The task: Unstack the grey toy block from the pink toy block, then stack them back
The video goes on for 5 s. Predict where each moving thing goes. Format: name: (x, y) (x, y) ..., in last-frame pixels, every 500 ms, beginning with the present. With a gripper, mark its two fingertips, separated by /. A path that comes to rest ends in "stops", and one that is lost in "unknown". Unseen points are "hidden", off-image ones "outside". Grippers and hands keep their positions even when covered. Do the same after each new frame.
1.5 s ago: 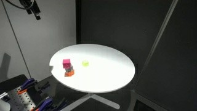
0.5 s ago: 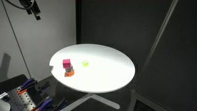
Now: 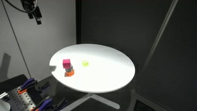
gripper: (40, 24)/(32, 19) (45, 26)/(38, 21) (52, 30)/(45, 26) (57, 34)/(50, 30) (61, 39)/(55, 35) (63, 44)/(58, 40) (66, 47)/(61, 43) (70, 51)/(66, 47) (71, 54)/(68, 49) (69, 57)/(67, 53) (69, 61)/(68, 56)

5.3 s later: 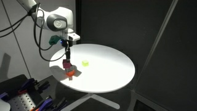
pink toy block: (66, 64) (66, 64) (66, 64) (66, 64) (63, 66) (64, 64) (65, 56) (68, 52) (69, 53) (71, 55) (74, 57)
grey toy block: (69, 68) (69, 68) (69, 68) (69, 68) (68, 69) (67, 70) (67, 77) stops
gripper: (68, 63)/(68, 57) (67, 64)/(67, 59) (67, 64)/(66, 59) (66, 66)/(66, 60) (66, 66)/(66, 63) (67, 64)/(66, 61) (69, 56)/(68, 53) (71, 52)/(70, 49) (72, 53)/(71, 50) (75, 55)/(74, 53) (78, 57)/(77, 54)

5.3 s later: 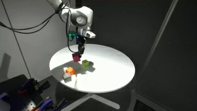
pink toy block: (76, 57) (78, 58) (76, 60) (72, 62) (68, 64) (65, 67) (64, 69) (64, 71) (65, 71) stops
gripper: (80, 58)/(79, 55) (81, 58)/(81, 56) (81, 60)/(80, 57) (78, 62)/(76, 59) (72, 64)/(71, 61) (69, 67)/(68, 63) (68, 69)/(67, 66) (69, 71)/(68, 68) (70, 71)/(68, 68) stops

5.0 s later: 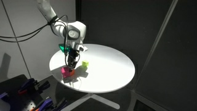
gripper: (70, 72)/(69, 69) (70, 72)/(69, 69) (71, 72)/(69, 69) (71, 72)/(69, 68) (72, 71)/(69, 66) (72, 65)/(69, 60) (72, 54)/(68, 50) (69, 45)/(65, 40) (65, 39)/(60, 34) (63, 35)/(58, 32) (63, 34)/(58, 31)

